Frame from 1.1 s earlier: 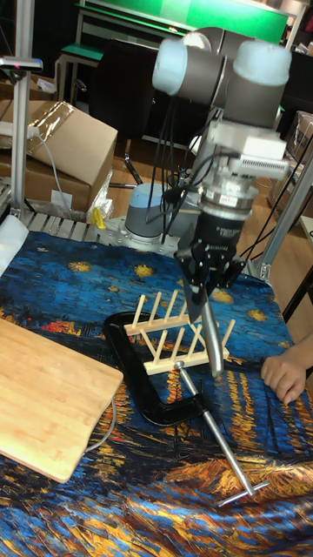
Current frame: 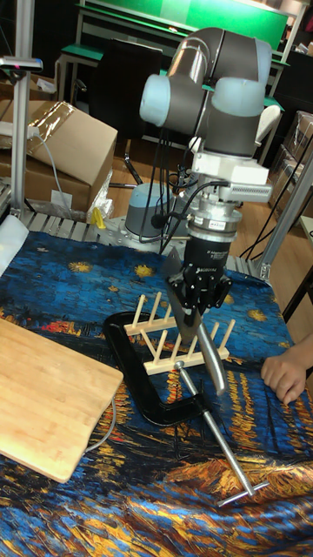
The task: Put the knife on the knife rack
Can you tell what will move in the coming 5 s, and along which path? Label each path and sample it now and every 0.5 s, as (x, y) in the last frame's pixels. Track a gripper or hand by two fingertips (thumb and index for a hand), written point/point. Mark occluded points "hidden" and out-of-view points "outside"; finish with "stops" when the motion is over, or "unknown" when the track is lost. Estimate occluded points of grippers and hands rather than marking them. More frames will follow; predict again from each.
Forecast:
steel kitchen knife: (189, 318) (186, 324) (181, 319) (176, 312) (171, 308) (173, 318) (174, 327) (173, 333) (169, 338) (165, 343) (164, 344)
black two-finger gripper: (189, 325)/(195, 323) (186, 332)/(193, 329) (180, 327)/(186, 324) (174, 320)/(180, 318) (169, 315)/(175, 314) (171, 322)/(177, 320) (173, 328)/(179, 326) (171, 334)/(178, 331) (163, 329)/(178, 328) (155, 325)/(178, 326) (156, 313)/(179, 314)

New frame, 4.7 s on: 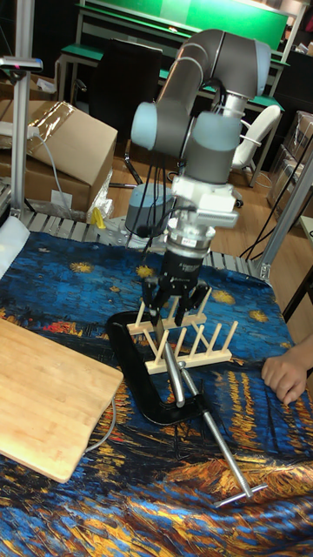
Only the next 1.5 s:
black two-finger gripper: (154, 324)/(178, 325) (157, 305)/(179, 307) (154, 291)/(174, 294) (141, 284)/(159, 289)
human hand: (297, 396)/(286, 403) (293, 402)/(284, 402) (294, 406)/(283, 404) (305, 408)/(284, 409)

